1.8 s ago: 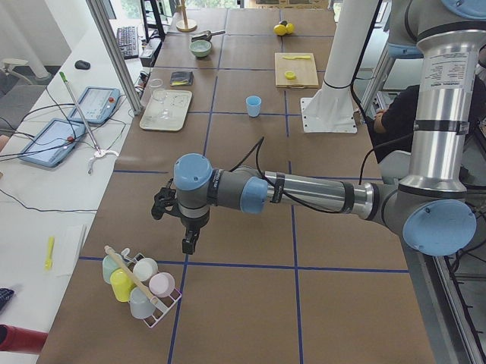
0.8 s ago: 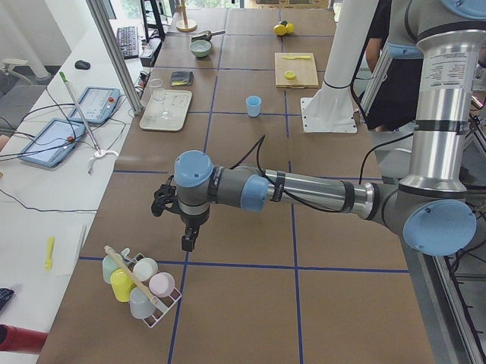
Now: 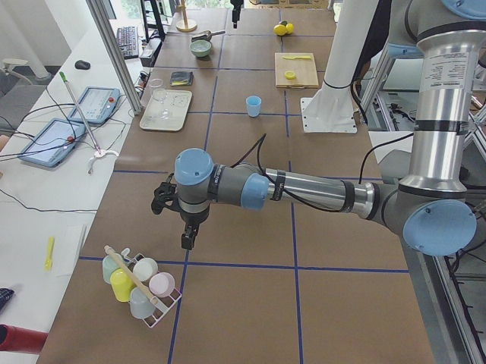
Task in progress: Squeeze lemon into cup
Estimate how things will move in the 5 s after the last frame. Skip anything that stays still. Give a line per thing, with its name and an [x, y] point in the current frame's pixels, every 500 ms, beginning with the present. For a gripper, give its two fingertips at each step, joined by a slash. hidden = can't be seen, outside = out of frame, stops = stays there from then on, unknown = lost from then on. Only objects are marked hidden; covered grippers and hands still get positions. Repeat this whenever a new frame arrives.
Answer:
robot's right gripper: [236, 31]/[238, 24] [251, 50]/[253, 43] [271, 65]/[273, 58] [279, 72]/[281, 64] [285, 77]/[286, 68] [290, 80]/[290, 72] stops

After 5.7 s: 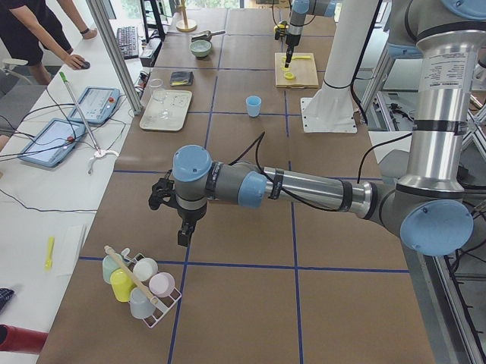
yellow lemon slice: [286, 68] [276, 70] [266, 72] [260, 81] [253, 91] hidden hidden hidden hidden hidden hidden
robot's left gripper: [187, 242]/[197, 217] [187, 242]/[197, 217] [187, 242]/[197, 216] [186, 243]/[196, 217] [186, 243]/[196, 218] [186, 243]/[196, 218] [186, 243]/[196, 218] [185, 242]/[195, 217] [184, 227]/[192, 203] [191, 205]/[199, 183] [195, 187]/[200, 167]
robot's right gripper: [287, 69]/[287, 65] [279, 68]/[280, 64] [266, 74]/[268, 70] [253, 90]/[256, 85] [250, 96]/[253, 91] [252, 100]/[255, 95] [253, 101]/[256, 94] [253, 99]/[258, 89] [249, 73]/[253, 63] [239, 52]/[240, 43] [239, 35]/[238, 27]

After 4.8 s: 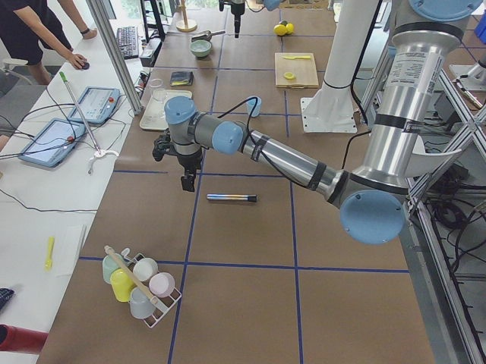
metal muddler with black tip: [232, 198] [232, 198] [232, 198] [232, 198] [232, 198] [232, 198] [232, 199] [225, 187] [215, 168] [210, 143] [210, 109]
robot's left gripper: [192, 191]/[198, 170] [202, 189]/[206, 170] [211, 199]/[214, 181] [220, 198]/[223, 180] [221, 203]/[224, 186] [221, 208]/[224, 190] [223, 205]/[224, 197] [222, 198]/[223, 193] [210, 178]/[212, 172] [197, 142]/[200, 137] [194, 108]/[196, 103]
robot's right gripper: [238, 40]/[237, 32] [241, 24]/[239, 18] [242, 18]/[240, 12] [242, 17]/[240, 11] [242, 17]/[240, 11] [242, 17]/[240, 10] [242, 16]/[240, 10] [242, 16]/[240, 10] [241, 15]/[240, 9] stops

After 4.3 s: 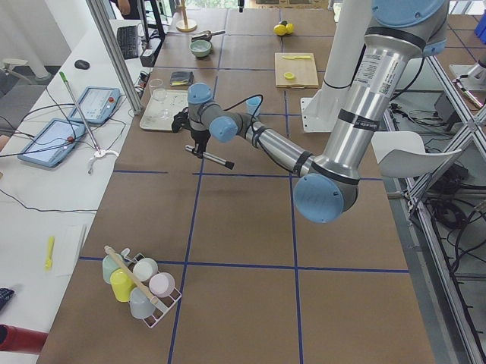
metal muddler with black tip: [210, 157] [210, 123] [210, 89] [220, 77] [231, 72] [239, 72] [243, 76] [246, 81] [247, 85] [249, 88] [250, 91]
robot's left gripper: [201, 159]/[203, 154] [196, 123]/[199, 118] [199, 89]/[201, 84] [212, 66]/[214, 61] [228, 66]/[230, 61] [231, 73]/[233, 69] [237, 75]/[239, 72] [239, 79]/[242, 75] [241, 82]/[243, 78] [244, 85]/[247, 81] [246, 92]/[248, 88]

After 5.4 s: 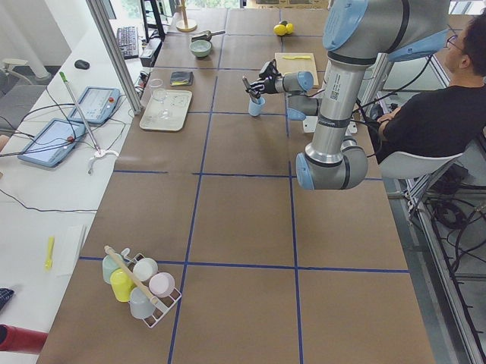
metal muddler with black tip: [251, 93] [246, 81] [241, 70] [218, 91] [214, 121] [219, 155] [224, 190] [229, 199] [233, 206] [234, 211] [234, 216]
robot's left gripper: [246, 91]/[248, 87] [246, 78]/[248, 74] [236, 67]/[239, 63] [210, 83]/[213, 80] [201, 127]/[205, 122] [206, 159]/[209, 153] [213, 191]/[215, 186] [224, 204]/[225, 198] [224, 213]/[224, 207] [225, 219]/[226, 212] [225, 221]/[227, 212]

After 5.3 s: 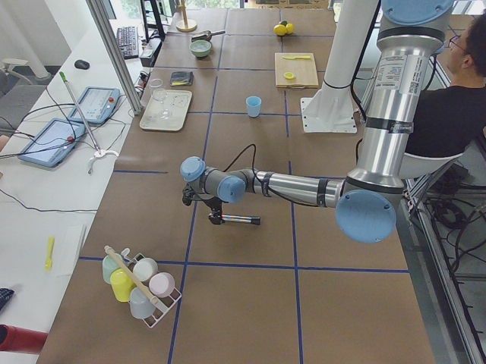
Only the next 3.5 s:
robot's left gripper: [223, 221]/[226, 204] [202, 199]/[208, 179] [172, 207]/[182, 184] [184, 257]/[193, 231] [195, 266]/[203, 240] [200, 264]/[207, 237] [201, 259]/[207, 232] [200, 258]/[206, 232]

